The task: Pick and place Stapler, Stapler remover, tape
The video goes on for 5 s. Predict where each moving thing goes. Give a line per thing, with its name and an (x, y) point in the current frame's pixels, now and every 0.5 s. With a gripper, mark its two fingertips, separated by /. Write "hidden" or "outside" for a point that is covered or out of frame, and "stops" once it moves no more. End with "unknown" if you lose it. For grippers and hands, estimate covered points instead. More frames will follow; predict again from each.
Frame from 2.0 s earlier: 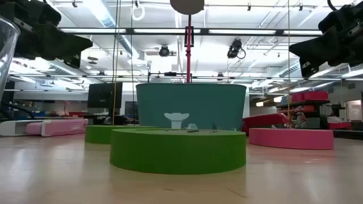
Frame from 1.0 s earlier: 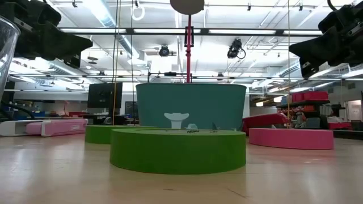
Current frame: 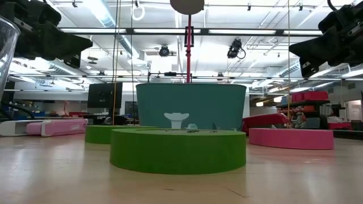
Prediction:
robot's left gripper: (95, 48)/(94, 48) (95, 48)/(94, 48) (95, 48)/(94, 48) (95, 48)/(94, 48) (95, 48)/(94, 47) (95, 48)/(94, 48) (95, 48)/(94, 48) (95, 48)/(94, 48) (95, 48)/(94, 48) (94, 46)/(93, 45) (92, 21)/(92, 21)

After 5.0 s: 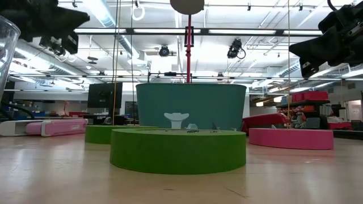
robot's left gripper: (92, 21)/(92, 21) (85, 10)/(85, 10) (89, 5)/(89, 4) outside outside (113, 27)/(113, 23) (112, 43)/(115, 35) (113, 39)/(119, 33) (89, 62)/(105, 59) (83, 78)/(103, 79) (75, 99)/(97, 101)

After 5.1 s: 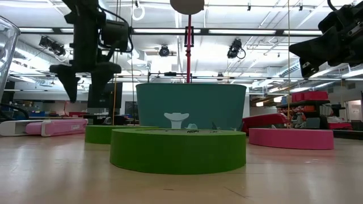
pink and white stapler: (47, 127) (47, 127) (47, 127) (47, 127) (47, 127) (45, 127) (44, 127) (44, 127) (54, 113) (65, 99) (100, 78)
robot's left gripper: (75, 103)/(98, 104) (69, 109)/(91, 111) (66, 111)/(91, 114) (68, 110)/(91, 114) (61, 121)/(88, 124) (59, 127)/(86, 129) (63, 127)/(82, 128) (64, 127)/(81, 128) (66, 120)/(81, 122) (87, 97)/(100, 98) (119, 73)/(129, 72)

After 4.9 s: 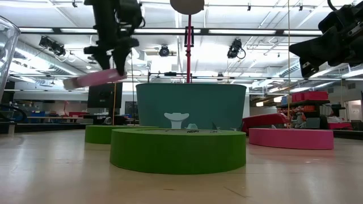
pink and white stapler: (95, 79) (123, 74) (150, 60) (166, 58) (175, 62) (179, 65) (176, 63) (171, 58) (167, 56) (158, 59) (142, 70)
robot's left gripper: (112, 76)/(123, 75) (139, 66)/(147, 64) (167, 49)/(171, 44) (176, 48)/(180, 43) (190, 50)/(193, 47) (197, 57)/(199, 54) (188, 56)/(190, 53) (182, 55)/(184, 51) (184, 48)/(187, 44) (172, 50)/(175, 46) (160, 64)/(159, 63)

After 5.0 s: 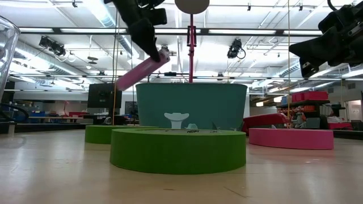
pink and white stapler: (142, 70) (129, 79) (130, 79) (153, 78) (166, 74) (175, 74) (184, 78) hidden hidden hidden hidden
robot's left gripper: (160, 64)/(159, 63) (152, 76)/(148, 75) (154, 79)/(150, 78) (174, 78)/(171, 77) (185, 73)/(182, 72) (194, 70)/(191, 68) (202, 74)/(200, 72) (203, 91)/(201, 90) (201, 105)/(198, 106) stops

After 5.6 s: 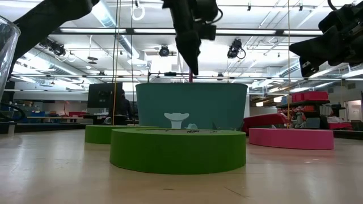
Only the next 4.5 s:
robot's left gripper: (195, 75)/(194, 74) (185, 70)/(186, 66) (189, 65)/(190, 59) (168, 59)/(167, 53) (147, 59)/(140, 53) (134, 75)/(114, 71) (128, 71)/(97, 67) (127, 93)/(93, 90) (129, 114)/(92, 115) (124, 125)/(82, 128)

